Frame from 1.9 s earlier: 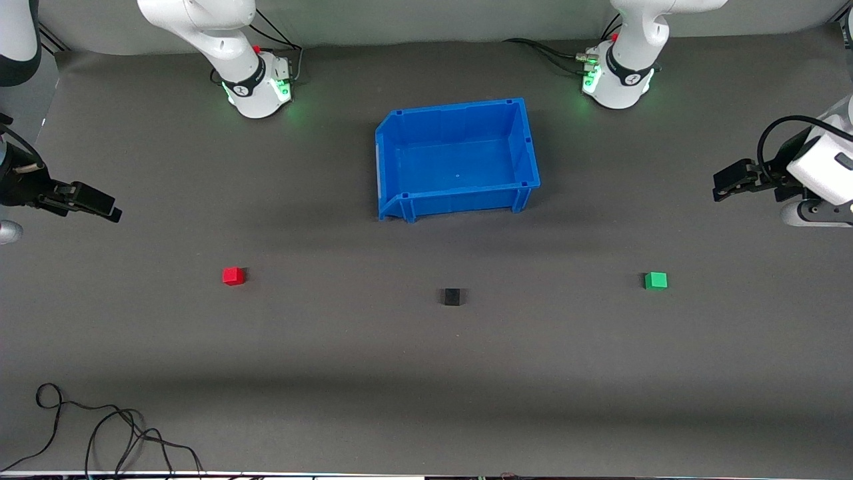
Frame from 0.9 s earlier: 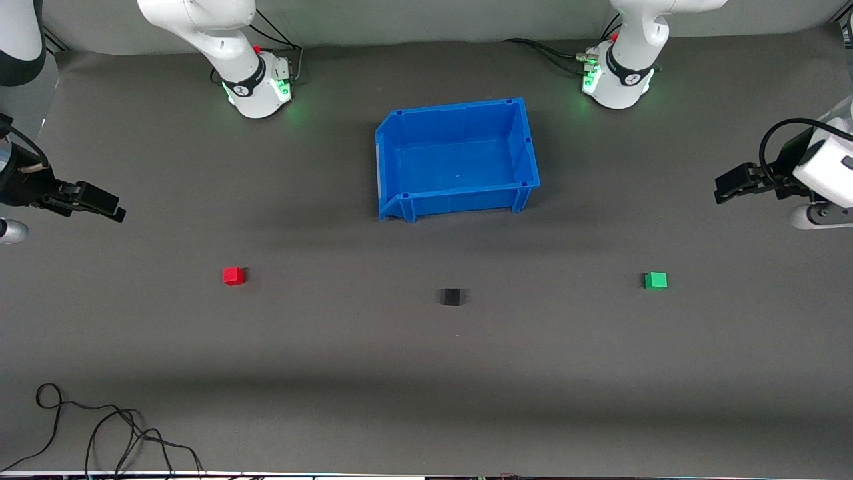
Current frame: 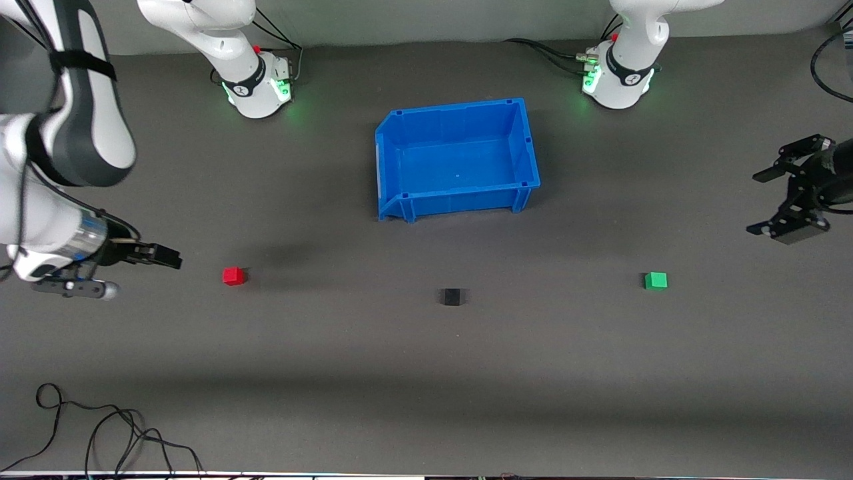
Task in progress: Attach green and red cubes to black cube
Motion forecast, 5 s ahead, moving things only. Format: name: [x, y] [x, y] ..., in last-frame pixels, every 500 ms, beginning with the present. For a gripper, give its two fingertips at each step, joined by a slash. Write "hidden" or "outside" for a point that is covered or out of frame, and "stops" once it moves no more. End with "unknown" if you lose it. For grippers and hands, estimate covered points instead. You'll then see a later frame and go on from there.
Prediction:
red cube: [233, 276] [233, 276] [233, 276] [233, 276] [233, 276] [233, 276] [233, 276] [233, 276] [244, 279] [277, 285] [323, 291]
green cube: [656, 280] [656, 280] [656, 280] [656, 280] [656, 280] [656, 280] [656, 281] [652, 287] [627, 299] [585, 297] [530, 294]
robot's left gripper: [751, 225]/[756, 178] [714, 251]/[708, 207] [684, 266]/[676, 229] [670, 277]/[663, 244] [665, 284]/[657, 251] [664, 289]/[656, 257] [661, 290]/[653, 262] [659, 294]/[655, 281] [630, 307]/[626, 293] [589, 306]/[585, 292] [532, 302]/[529, 287]
robot's right gripper: [139, 261]/[179, 265] [182, 275]/[216, 279] [215, 282]/[247, 285] [222, 281]/[250, 283] [227, 282]/[245, 283] [227, 282]/[245, 283] [226, 282]/[244, 283] [227, 284]/[240, 285] [232, 285]/[243, 289] [271, 287]/[279, 296] [320, 292]/[324, 305]

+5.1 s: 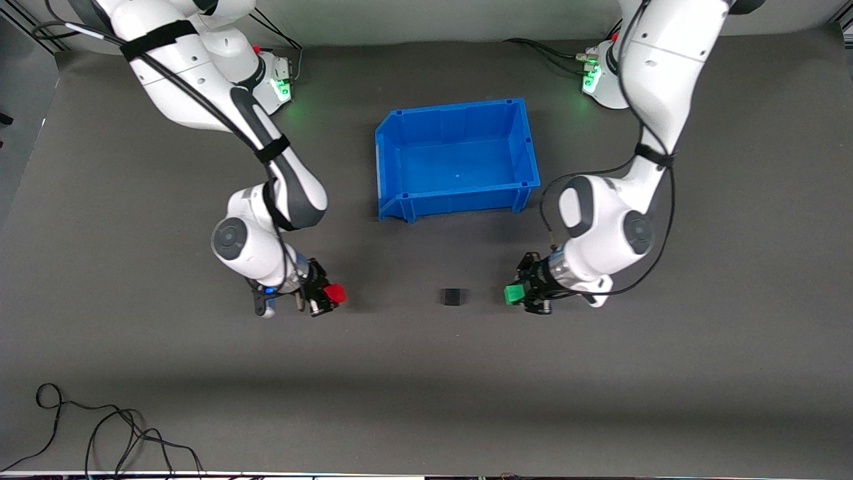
red cube: [335, 293] [369, 296] [392, 292] [406, 296] [416, 297] stops
green cube: [514, 293] [490, 288] [479, 296] [471, 296] [460, 296] [452, 296] stops
black cube: [452, 296] [452, 296] [452, 296] [452, 296] [444, 297] [437, 297] stops
robot's left gripper: [519, 301]/[515, 287] [490, 296]/[488, 282] [481, 304]/[480, 291] [471, 304]/[470, 291] [461, 303]/[459, 290] [454, 303]/[451, 290] [453, 303]/[450, 288] [467, 319]/[459, 285] [545, 332]/[541, 294] [660, 305]/[668, 265] [719, 253]/[746, 222]
robot's right gripper: [331, 292]/[333, 305] [368, 291]/[368, 306] [394, 284]/[392, 298] [403, 291]/[400, 305] [412, 296]/[409, 310] [419, 290]/[416, 304] [418, 290]/[416, 304] [418, 290]/[415, 304] [418, 289]/[414, 314] [398, 290]/[394, 327] [328, 263]/[337, 306]

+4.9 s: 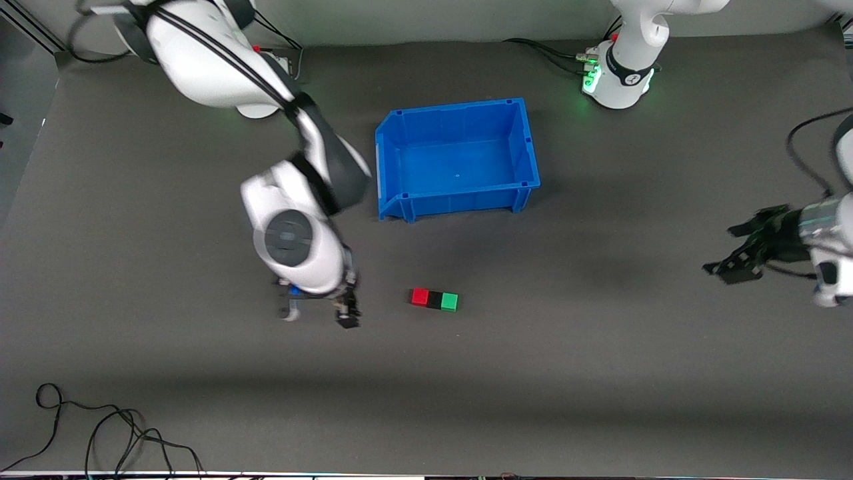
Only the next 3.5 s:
robot's left gripper: [708, 264]/[731, 230] [725, 232]/[771, 222] [722, 216]/[776, 217] [719, 213]/[773, 214] [721, 213]/[776, 214] [720, 210]/[775, 212] [724, 205]/[780, 208] [724, 204]/[780, 207]
robot's right gripper: [350, 271]/[355, 313] [223, 216]/[252, 253] [78, 196]/[123, 213] [63, 218]/[111, 225] [66, 210]/[114, 217] [85, 214]/[133, 218] stops

